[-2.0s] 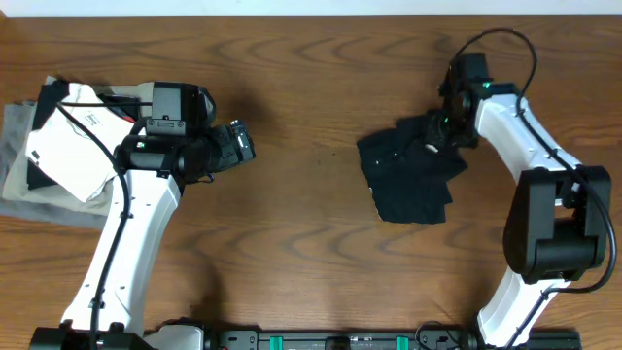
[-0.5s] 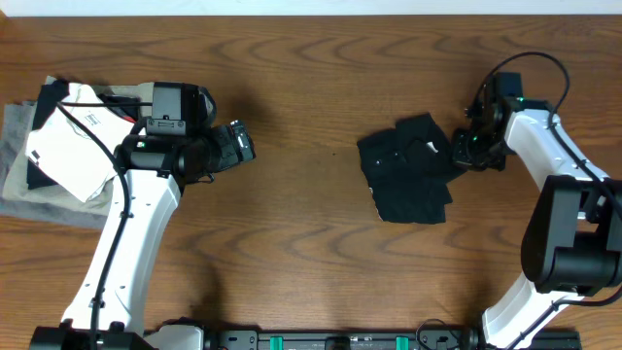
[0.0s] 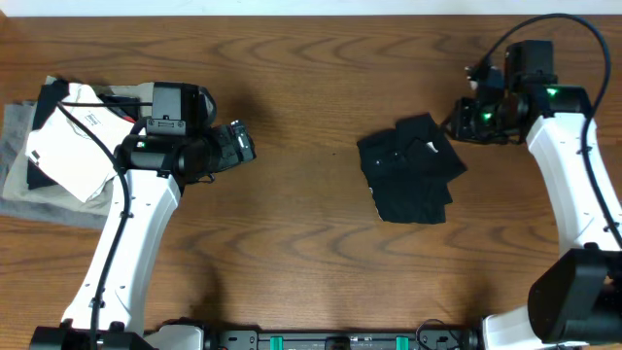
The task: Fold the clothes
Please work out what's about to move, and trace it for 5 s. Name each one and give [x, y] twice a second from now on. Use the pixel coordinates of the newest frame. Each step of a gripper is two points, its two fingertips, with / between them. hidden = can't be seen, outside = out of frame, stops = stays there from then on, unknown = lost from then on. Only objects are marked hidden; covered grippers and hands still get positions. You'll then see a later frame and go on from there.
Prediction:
folded black garment: [410, 169] [410, 169] [410, 169] [410, 169] [410, 169] [410, 169] [410, 169] [408, 167] [396, 159] [333, 123] [262, 98]
robot's left gripper: [211, 156]/[254, 143] [255, 158]/[300, 154] [299, 160]/[339, 153] [338, 167]/[375, 161] [360, 177]/[395, 171] [371, 176]/[405, 168] [373, 175]/[402, 168] [381, 168]/[391, 166] [369, 152]/[372, 153] [305, 116]/[308, 117] [227, 96]/[230, 96]
robot's right gripper: [445, 126]/[452, 128] [449, 119]/[497, 130] [483, 119]/[536, 134] [497, 119]/[552, 135] [497, 119]/[553, 135] [497, 119]/[552, 135] [496, 121]/[551, 137] [496, 121]/[551, 137] stops

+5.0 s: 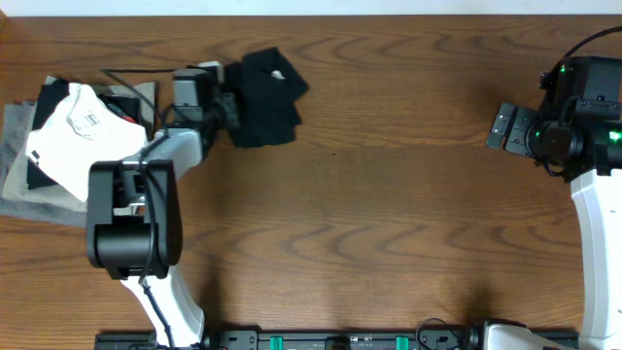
folded black garment: [262, 98] [183, 86] [127, 87] [103, 103] [95, 109] [88, 116] [83, 124] stops
robot's left gripper: [227, 96]/[230, 96] [153, 75]/[156, 74] [96, 81]/[100, 80] [63, 107]/[65, 105] [52, 115]/[54, 113] [44, 132]/[47, 129] [41, 151]/[50, 141] [26, 174]/[57, 135] [6, 109]/[9, 107] [43, 109]/[44, 108] [12, 77]/[13, 76]

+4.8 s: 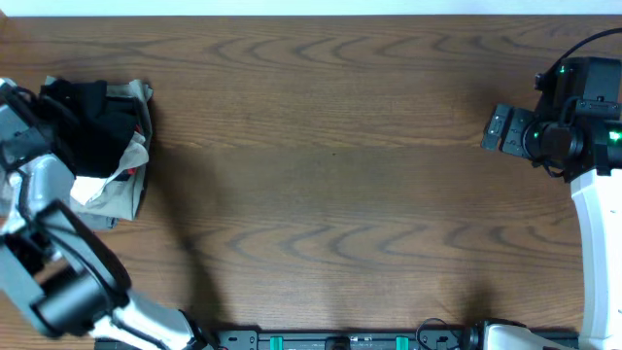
robot's left gripper: [35, 102]/[36, 101] [43, 85]/[44, 85] [83, 104]/[84, 103] [63, 88]/[64, 87] [34, 98]/[43, 92] [23, 120]/[52, 100] [31, 100]/[65, 79] [70, 116]/[100, 99] [44, 105]/[88, 80] [52, 97]/[115, 81] [93, 135]/[169, 140]
robot's right gripper: [487, 127]/[541, 142] [487, 127]/[540, 143] [487, 126]/[540, 142] [487, 126]/[540, 142] [487, 126]/[540, 142] [487, 126]/[540, 142] [487, 126]/[540, 142] [488, 122]/[541, 138] [489, 113]/[543, 129] [504, 121]/[563, 137] [517, 199]/[582, 213]

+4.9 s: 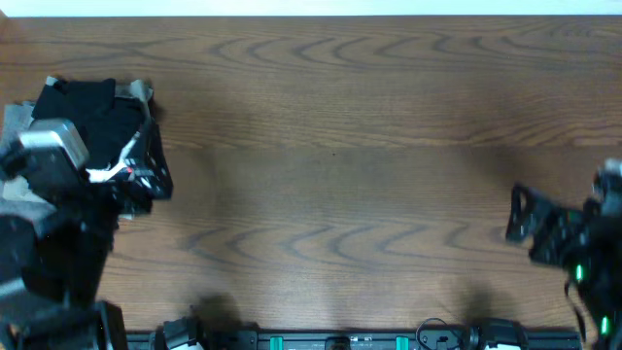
robot's left gripper: [86, 125]/[160, 127] [131, 138]/[204, 156] [166, 143]/[237, 172] [150, 141]/[225, 165] stops
robot's right gripper: [516, 179]/[581, 194] [512, 229]/[577, 240] [516, 217]/[580, 230] [522, 217]/[587, 232] [507, 245]/[569, 262] [507, 247]/[568, 264] [485, 187]/[544, 190] [459, 192]/[512, 189] [459, 195]/[511, 194] stops

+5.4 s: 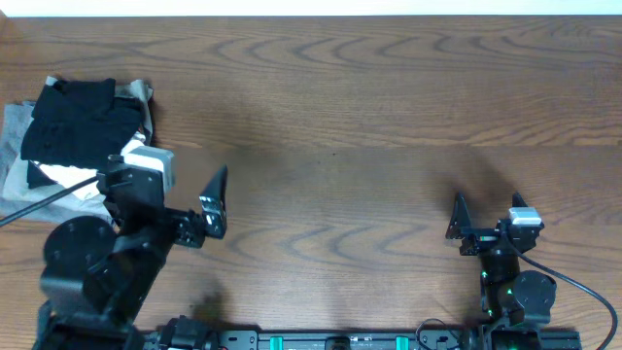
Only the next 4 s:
robot's left gripper: [159, 156]/[228, 176] [168, 172]/[224, 172] [169, 194]/[219, 190] [159, 202]/[210, 196] stops

